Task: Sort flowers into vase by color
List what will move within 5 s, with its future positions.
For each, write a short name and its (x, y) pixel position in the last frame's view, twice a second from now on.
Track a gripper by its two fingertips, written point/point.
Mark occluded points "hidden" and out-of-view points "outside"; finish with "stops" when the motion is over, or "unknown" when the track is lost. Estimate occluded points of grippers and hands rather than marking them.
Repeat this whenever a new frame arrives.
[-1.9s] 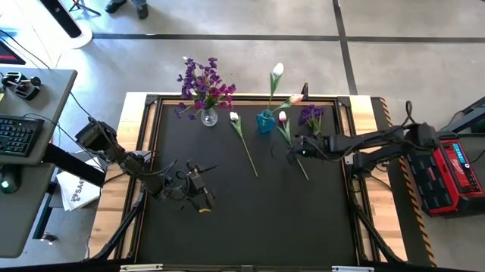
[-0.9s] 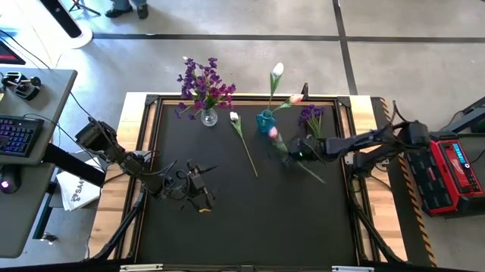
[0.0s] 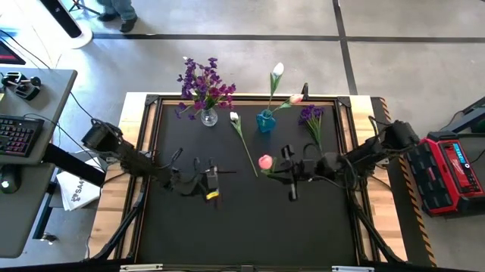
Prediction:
pink tulip: (270, 171) (260, 182) (258, 183) (256, 182) (255, 180) (256, 175) (257, 173) (266, 159) (279, 121) (280, 97) (277, 94)
left gripper: (236, 171)/(236, 172) (254, 176)/(254, 188) (256, 182)/(256, 188) (255, 185)/(255, 188) (255, 186)/(255, 188) (256, 179)/(256, 181) (256, 177)/(257, 180) (247, 167)/(248, 169) (234, 169)/(235, 171) (230, 173)/(230, 174) (230, 172)/(230, 173)
right gripper: (268, 175)/(268, 177) (256, 184)/(256, 186) (254, 185)/(254, 188) (256, 182)/(255, 189) (258, 178)/(257, 190) (264, 172)/(261, 184) (259, 171)/(257, 177) (266, 158)/(265, 161) (275, 122)/(274, 124) (276, 98)/(275, 100) (275, 95)/(273, 97)

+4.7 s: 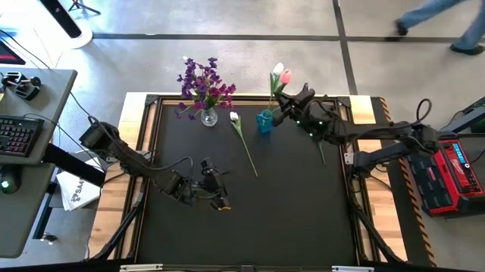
pink tulip: (277, 94) (277, 94) (270, 97) (262, 100) (255, 103) stops
purple flower sprig: (314, 130) (314, 130) (314, 130) (314, 130) (314, 130) (314, 130) (312, 130) (311, 137) (296, 150) (258, 157) (220, 164)
left gripper: (230, 172)/(230, 173) (230, 172)/(230, 173) (229, 173)/(230, 174) (229, 174)/(230, 176) (229, 175)/(230, 177) (230, 177)/(231, 178) (231, 177)/(232, 179) (232, 178)/(233, 179) (226, 181)/(227, 182) (211, 189)/(212, 190) (197, 196)/(198, 198)
right gripper: (275, 94)/(274, 96) (274, 95)/(273, 97) (284, 111)/(283, 117) (294, 127)/(293, 136) (303, 144)/(302, 155) (308, 130)/(314, 141) (310, 133)/(314, 139) (311, 141)/(313, 143) (296, 152)/(298, 154) (262, 160)/(264, 163) (227, 168)/(229, 171)

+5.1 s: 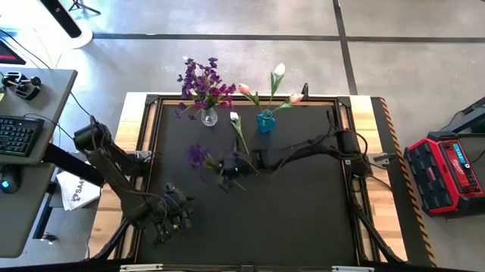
left gripper: (194, 198)/(195, 199) (197, 190)/(198, 192) (201, 183)/(202, 184) (204, 177)/(206, 179) (209, 180)/(216, 182) (211, 180)/(223, 183) (206, 173)/(222, 176) (204, 170)/(220, 169) (204, 170)/(216, 168) (203, 172)/(210, 172) (202, 173)/(204, 175)
right gripper: (221, 170)/(222, 173) (222, 174)/(223, 179) (223, 178)/(224, 185) (227, 183)/(227, 191) (242, 189)/(241, 196) (255, 194)/(253, 201) stops

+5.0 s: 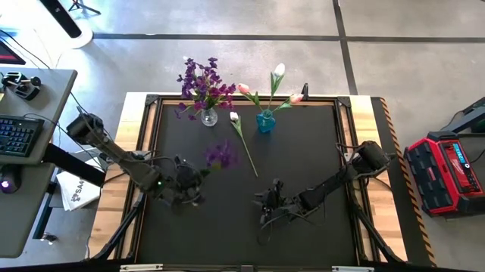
purple flower sprig: (211, 166) (221, 170) (212, 154) (195, 118) (193, 118) (193, 117) (194, 116) (196, 117) (201, 120) (202, 112) (199, 102)
left gripper: (202, 173)/(204, 175) (211, 174)/(211, 177) (208, 157)/(209, 159) (196, 124)/(197, 126) (195, 123)/(196, 126) (196, 121)/(197, 124) (197, 119)/(198, 121) (198, 118)/(200, 120) (202, 119)/(203, 121) (202, 116)/(203, 118) (199, 110)/(201, 113)
right gripper: (254, 194)/(252, 202) (253, 194)/(252, 202) (252, 195)/(251, 202) (252, 196)/(250, 203) (250, 196)/(248, 203) (248, 197)/(246, 204) (246, 197)/(244, 204) (244, 198)/(243, 205) (243, 198)/(242, 206) stops

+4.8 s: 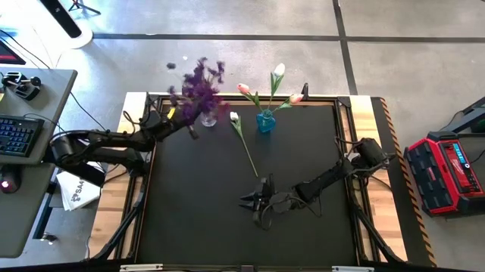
white tulip: (242, 141) (242, 141) (242, 141) (242, 141) (242, 141) (242, 141) (242, 141) (242, 141) (243, 142) (251, 152) (257, 160)
left gripper: (200, 112)/(202, 114) (199, 108)/(200, 110) (195, 107)/(204, 116) (195, 110)/(204, 121) (192, 113)/(200, 126) (190, 117)/(196, 131) (187, 121)/(192, 137) (197, 151)/(200, 164) (203, 154)/(207, 165) (205, 149)/(211, 159) (207, 152)/(212, 162)
right gripper: (239, 198)/(238, 205) (239, 199)/(238, 206) (239, 199)/(238, 206) (239, 199)/(239, 206) (246, 196)/(244, 203) (252, 193)/(250, 200) (258, 190)/(255, 198) (250, 169)/(251, 179) (247, 157)/(250, 163) (256, 161)/(259, 164) (259, 161)/(262, 167)

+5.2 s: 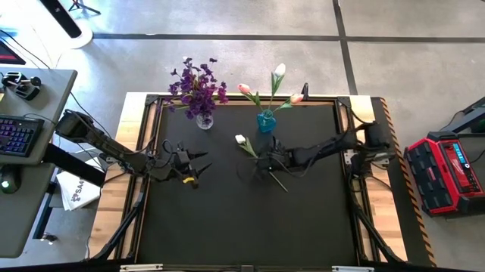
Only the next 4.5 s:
white tulip: (258, 160) (258, 160) (258, 160) (258, 161) (258, 160) (250, 169) (246, 188) (245, 197) (241, 200) (242, 191)
left gripper: (208, 153)/(212, 163) (209, 154)/(213, 164) (209, 155)/(212, 165) (210, 156)/(213, 166) (210, 159)/(212, 170) (210, 163)/(211, 175) (227, 174)/(225, 188) (246, 185)/(242, 201) (248, 193)/(246, 199) (247, 187)/(247, 189)
right gripper: (257, 157)/(261, 166) (255, 155)/(258, 165) (256, 157)/(258, 163) (257, 158)/(258, 162) (255, 157)/(256, 160) (247, 169)/(247, 171) (247, 187)/(247, 189) (247, 193)/(248, 196) (247, 192)/(250, 200) (249, 182)/(249, 196)

